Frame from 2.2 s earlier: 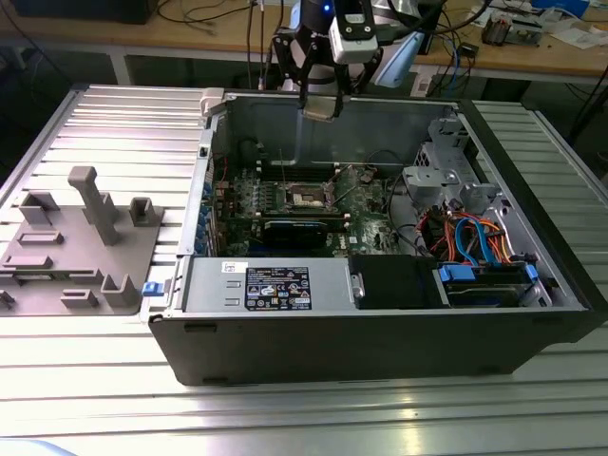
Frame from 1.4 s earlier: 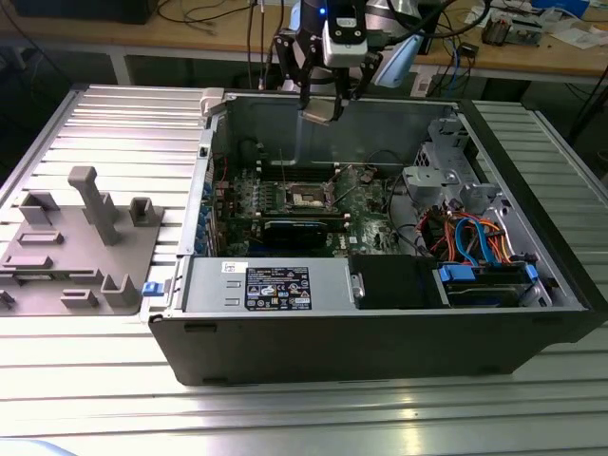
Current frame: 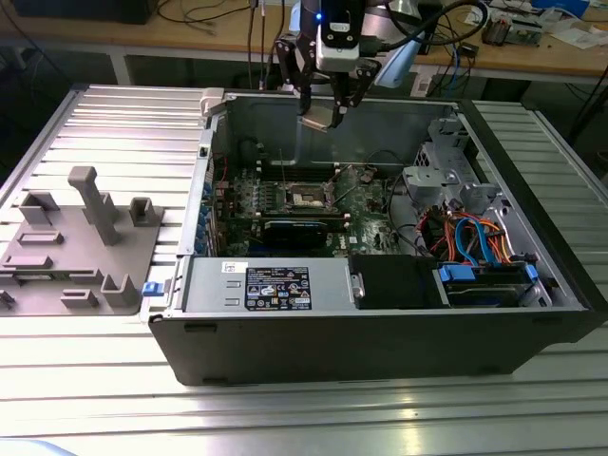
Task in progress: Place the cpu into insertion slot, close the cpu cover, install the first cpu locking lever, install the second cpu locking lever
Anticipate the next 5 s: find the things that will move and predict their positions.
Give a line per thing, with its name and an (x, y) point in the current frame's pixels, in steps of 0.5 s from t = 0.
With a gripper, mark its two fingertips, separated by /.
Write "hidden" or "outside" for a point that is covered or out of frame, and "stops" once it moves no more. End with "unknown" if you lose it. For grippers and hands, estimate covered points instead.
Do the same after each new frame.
silver CPU chip: (318, 118) (317, 120) (317, 123) (317, 125) (317, 126) (317, 127) (316, 129) (316, 131) stops
gripper: (333, 124)/(306, 114) (332, 127)/(306, 117) (331, 131)/(306, 119) (331, 132)/(306, 121) (330, 134)/(307, 122) (330, 136)/(307, 123) (329, 138)/(308, 125) (328, 140)/(308, 126) (328, 142)/(308, 127) stops

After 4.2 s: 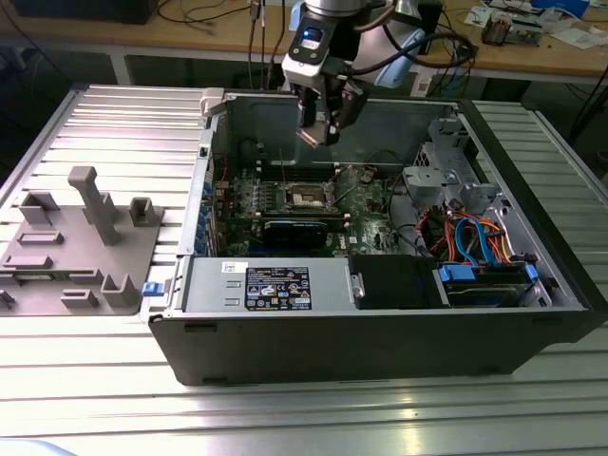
silver CPU chip: (316, 133) (316, 134) (315, 136) (315, 138) (315, 141) (314, 143) (314, 145) (314, 148) (314, 151) (314, 154) (313, 159)
gripper: (327, 143)/(309, 128) (326, 144)/(309, 129) (325, 147)/(309, 131) (324, 149)/(310, 133) (322, 152)/(311, 135) (321, 154)/(311, 137) (320, 158)/(312, 141) (319, 159)/(312, 142) (319, 160)/(312, 142) (317, 164)/(312, 147) (316, 170)/(312, 153)

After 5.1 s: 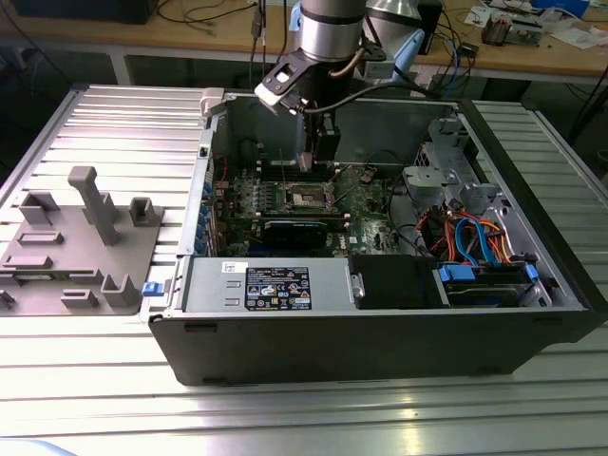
silver CPU chip: (313, 161) (313, 167) (313, 172) (313, 174) (313, 177) (311, 181) (310, 183) (310, 185) (309, 187) stops
gripper: (316, 172)/(312, 154) (315, 177)/(312, 159) (314, 181)/(311, 164) (314, 185)/(312, 167) (313, 188)/(312, 171) (311, 192)/(310, 174) (311, 192)/(310, 175) (311, 195)/(309, 178) (310, 198)/(308, 181) stops

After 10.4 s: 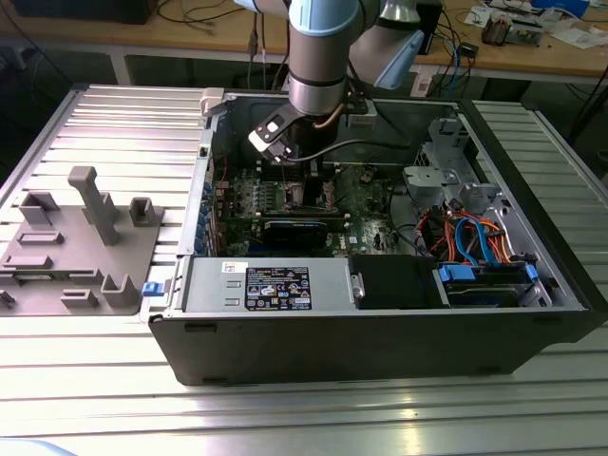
gripper: (308, 203)/(306, 183) (308, 201)/(307, 181) (308, 198)/(307, 186) (307, 194)/(307, 189) (307, 192)/(307, 192) (307, 192)/(307, 191) (307, 191)/(307, 191) (307, 191)/(307, 191) (308, 188)/(308, 187) (308, 184)/(308, 184) (309, 181)/(309, 181)

